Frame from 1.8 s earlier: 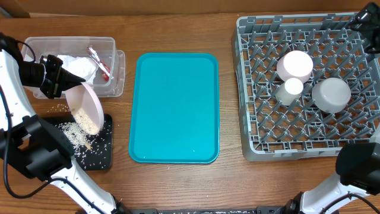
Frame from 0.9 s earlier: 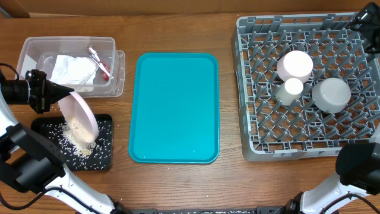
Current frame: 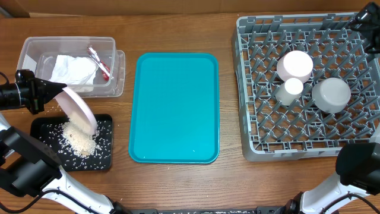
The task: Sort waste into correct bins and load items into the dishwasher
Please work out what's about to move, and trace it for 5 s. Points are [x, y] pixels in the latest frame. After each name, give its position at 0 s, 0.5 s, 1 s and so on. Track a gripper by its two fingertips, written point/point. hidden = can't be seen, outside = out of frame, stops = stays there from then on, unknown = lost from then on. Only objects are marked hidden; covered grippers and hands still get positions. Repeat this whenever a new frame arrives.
pink plate: [76, 111] [78, 109] [73, 127] [71, 120] [70, 118] [94, 109] [145, 94] [172, 86] [175, 96] [180, 105] [174, 109]
robot's left gripper: [67, 86]/[67, 86] [68, 84]/[68, 84] [64, 101]/[64, 101] [59, 97]/[59, 97] [58, 96]/[58, 96] [85, 85]/[85, 85] [166, 81]/[166, 81] [197, 87]/[198, 87] [199, 99]/[200, 99] [197, 100]/[202, 100] [181, 80]/[183, 80]

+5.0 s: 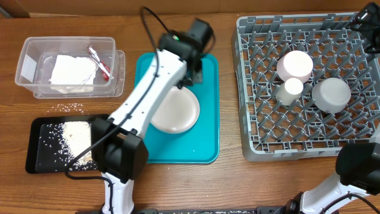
pink plate: [174, 109] [173, 107] [172, 106] [172, 106] [172, 106] [172, 106] [172, 106] [172, 106] [172, 106] [186, 91] [232, 54]
robot's left gripper: [181, 80]/[183, 80] [125, 53]/[129, 51] [59, 68]/[87, 47] [55, 64]/[83, 42] stops
robot's right gripper: [356, 21]/outside [355, 21]/outside [319, 17]/[340, 37] [231, 33]/[256, 34] [204, 52]/[226, 50] [193, 76]/[205, 75] [182, 91]/[192, 89] [189, 89]/[199, 87] [192, 98]/[199, 96] [200, 88]/[200, 88] [267, 35]/[267, 35]

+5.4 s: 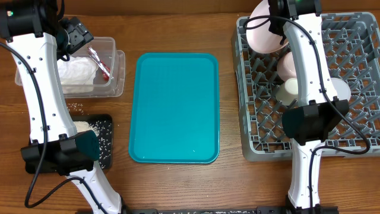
pink plate: [268, 25] [261, 29] [255, 37] stops
robot's right gripper: [297, 31]/[297, 31] [293, 32]/[293, 32] [267, 38]/[276, 39] [246, 40]/[279, 44] [254, 32]/[292, 39] [270, 83]/[310, 87] [277, 111]/[315, 121] [276, 110]/[314, 121] [287, 102]/[324, 115] [292, 117]/[321, 128] [281, 123]/[310, 123]

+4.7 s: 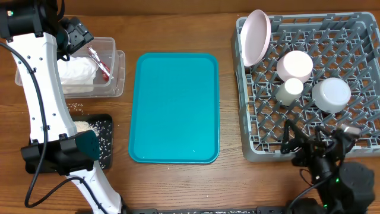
robot's left gripper: [55, 64]/[83, 42] [55, 64]/[83, 42] [55, 64]/[83, 42] [55, 64]/[83, 42] [55, 64]/[83, 42] [55, 64]/[83, 42] [55, 64]/[83, 42] [55, 64]/[83, 42] [55, 64]/[83, 42] [57, 69]/[85, 47] [65, 71]/[99, 56]
robot's right gripper: [286, 121]/[315, 125] [278, 122]/[307, 121] [275, 119]/[307, 115] [275, 119]/[308, 114] [273, 122]/[305, 118] stops

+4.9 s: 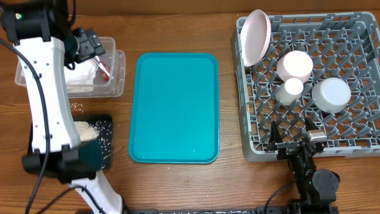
robot's left gripper: [64, 69]/[98, 54] [66, 91]/[101, 76] [89, 117]/[118, 103] [97, 131]/[124, 119] [97, 136]/[124, 123] [96, 138]/[123, 127] [99, 132]/[126, 124] [98, 124]/[129, 120] [104, 127]/[135, 125] stops

